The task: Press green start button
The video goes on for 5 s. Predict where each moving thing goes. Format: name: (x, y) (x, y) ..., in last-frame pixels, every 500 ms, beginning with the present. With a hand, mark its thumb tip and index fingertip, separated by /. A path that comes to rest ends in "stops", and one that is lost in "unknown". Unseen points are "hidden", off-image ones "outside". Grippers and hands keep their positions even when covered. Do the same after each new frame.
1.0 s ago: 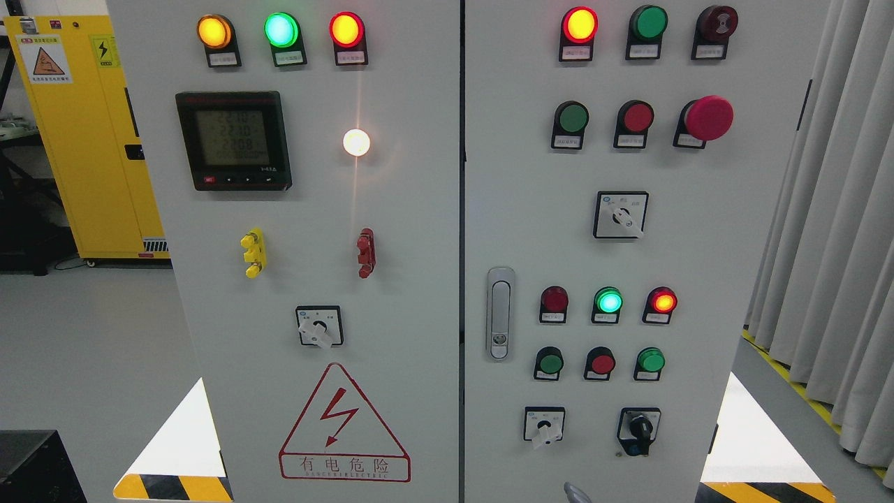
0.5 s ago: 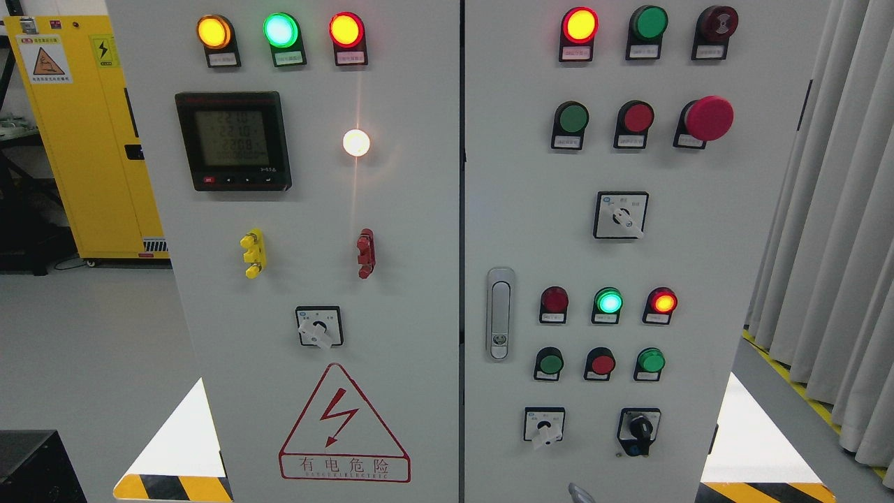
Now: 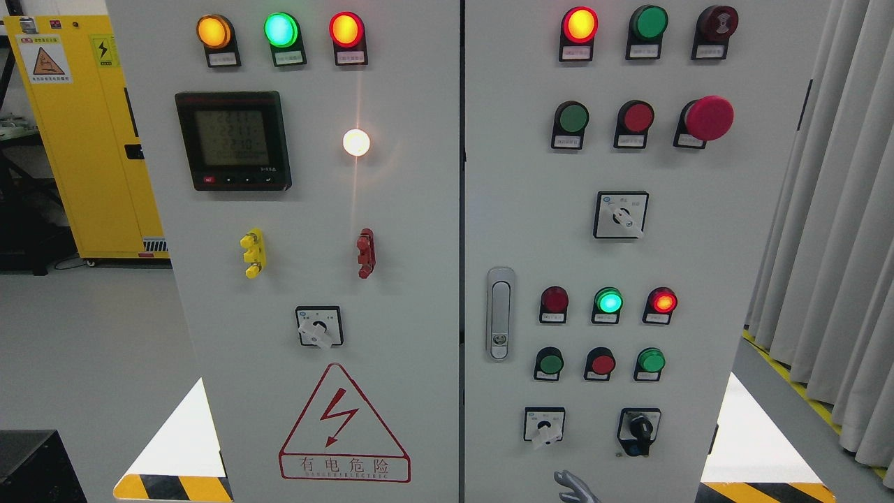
robot hand: (542, 502)/(563, 472) (536, 488)/(547, 421) (545, 460)/(548, 386) (553, 442)/(550, 373) (555, 435)/(549, 369) (553, 429)/(546, 365) (553, 425)/(546, 363) (562, 430)/(556, 367) (562, 433)/(555, 366) (568, 443)/(573, 376) (560, 463)/(572, 387)

